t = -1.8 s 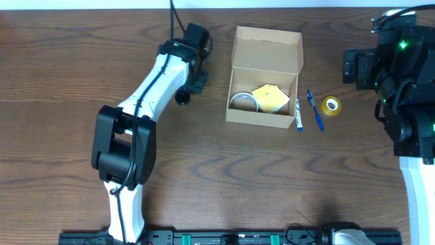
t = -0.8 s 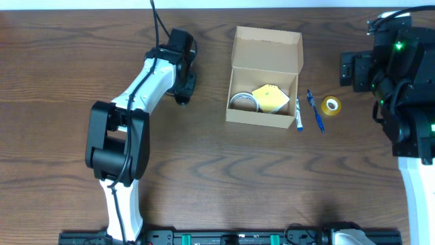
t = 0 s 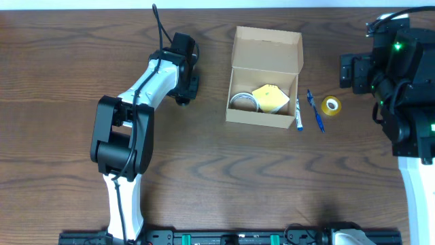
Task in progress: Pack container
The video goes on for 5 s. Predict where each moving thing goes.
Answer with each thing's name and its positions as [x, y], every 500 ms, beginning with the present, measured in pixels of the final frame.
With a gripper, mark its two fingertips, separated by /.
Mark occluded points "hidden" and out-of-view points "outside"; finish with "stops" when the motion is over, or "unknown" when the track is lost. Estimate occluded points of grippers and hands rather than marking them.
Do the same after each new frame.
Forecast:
small black bottle-shaped item: [183, 95] [183, 95] [183, 97] [184, 94] [190, 84] [206, 68] [218, 69] [230, 71] [240, 78] [242, 85] [242, 90]
robot's left gripper: [178, 91]/[192, 93] [178, 92]/[191, 94] [179, 92]/[190, 95] [179, 96]/[189, 97] [185, 79]/[196, 81] [203, 58]/[214, 63] [223, 61]/[233, 67] [232, 63]/[241, 69] [240, 70]/[249, 77] [253, 80]/[261, 87] [241, 78]/[248, 85]
robot's right gripper: [347, 55]/[397, 49] [347, 55]/[397, 49] [347, 55]/[397, 50] [346, 55]/[397, 50] [345, 55]/[395, 49] [343, 55]/[392, 49] [343, 55]/[392, 49] [340, 55]/[388, 48] stops

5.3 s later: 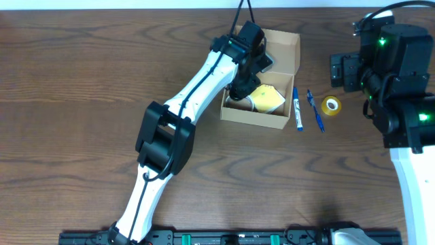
robot's left gripper: [243, 85]/[250, 92] [245, 84]/[252, 92] [244, 83]/[253, 94] [257, 77]/[267, 90] [226, 60]/[238, 71] [175, 41]/[191, 49] [125, 24]/[146, 29] [85, 14]/[111, 16] stops
robot's right gripper: [337, 55]/[386, 48] [337, 56]/[385, 49] [337, 56]/[386, 49] [337, 57]/[385, 49] [324, 63]/[367, 54] [331, 77]/[371, 74] [322, 90]/[357, 89] [336, 104]/[368, 109] [340, 104]/[372, 110] [339, 102]/[369, 107] [331, 106]/[359, 110]

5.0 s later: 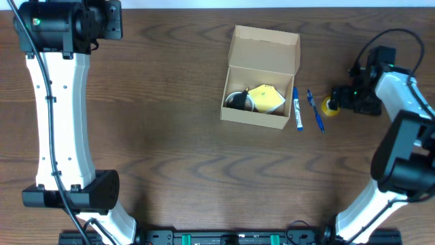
yellow tape roll: [331, 105] [331, 106] [330, 107] [330, 108] [330, 109] [335, 110] [339, 110] [340, 111] [340, 111] [344, 98] [346, 91]
robot's right gripper: [331, 106]/[359, 110] [330, 107]/[359, 111] [335, 108]/[361, 113] [335, 108]/[361, 113] [335, 109]/[359, 114] [339, 110]/[355, 113] [343, 111]/[350, 113] [345, 111]/[349, 112] [345, 111]/[348, 112] [351, 99]/[354, 99] [354, 93]/[356, 94]

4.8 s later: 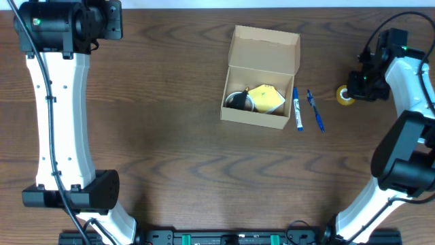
yellow tape roll: [346, 95] [347, 85] [343, 61] [311, 54] [289, 60] [275, 96] stops
robot's left gripper: [88, 15]/[113, 17] [88, 15]/[114, 17] [88, 15]/[114, 17] [88, 15]/[114, 17] [88, 15]/[114, 17] [89, 15]/[113, 17] [90, 15]/[115, 17] [102, 18]/[126, 20] [122, 20]/[147, 24] [135, 20]/[157, 25] [134, 15]/[156, 20]
robot's right gripper: [353, 96]/[355, 96] [354, 86]/[356, 87] [351, 61]/[354, 61] [323, 47]/[326, 47] [292, 62]/[294, 61] [290, 79]/[290, 79] [279, 75]/[283, 73] [274, 36]/[293, 30] [284, 38]/[309, 31] [307, 47]/[333, 42] [305, 87]/[325, 84]

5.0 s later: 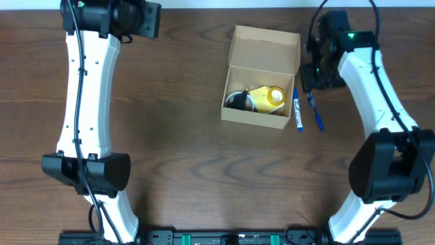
robot's left gripper: [134, 15]/[156, 20] [132, 16]/[154, 21] [124, 11]/[148, 17] [124, 12]/[148, 17] [123, 11]/[146, 17] [123, 11]/[147, 17] [123, 11]/[147, 17] [122, 12]/[147, 18] [123, 14]/[147, 20] [123, 16]/[147, 22] [123, 18]/[147, 24]
robot's right gripper: [305, 87]/[325, 84] [311, 85]/[331, 84] [310, 105]/[328, 104] [308, 117]/[320, 117] [306, 117]/[317, 117] [307, 119]/[319, 118] [312, 103]/[325, 103] [302, 120]/[317, 115] [311, 118]/[326, 112] [306, 121]/[319, 117] [307, 118]/[317, 116]

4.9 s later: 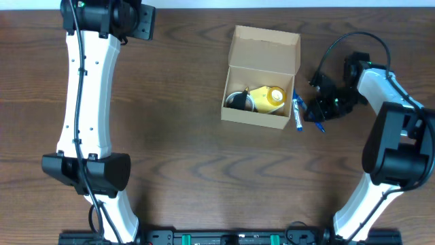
blue ballpoint pen: [309, 113] [309, 113] [309, 113] [309, 113] [310, 113] [311, 113] [313, 110] [320, 90] [324, 66] [297, 60] [267, 68]
robot's right gripper: [307, 119]/[317, 116] [305, 119]/[317, 117] [311, 118]/[323, 115] [310, 116]/[320, 113] [309, 116]/[316, 114] [311, 115]/[314, 114] [312, 111]/[314, 111] [319, 95]/[321, 95] [325, 67]/[327, 67] [298, 54]/[300, 53] [268, 70]/[269, 69]

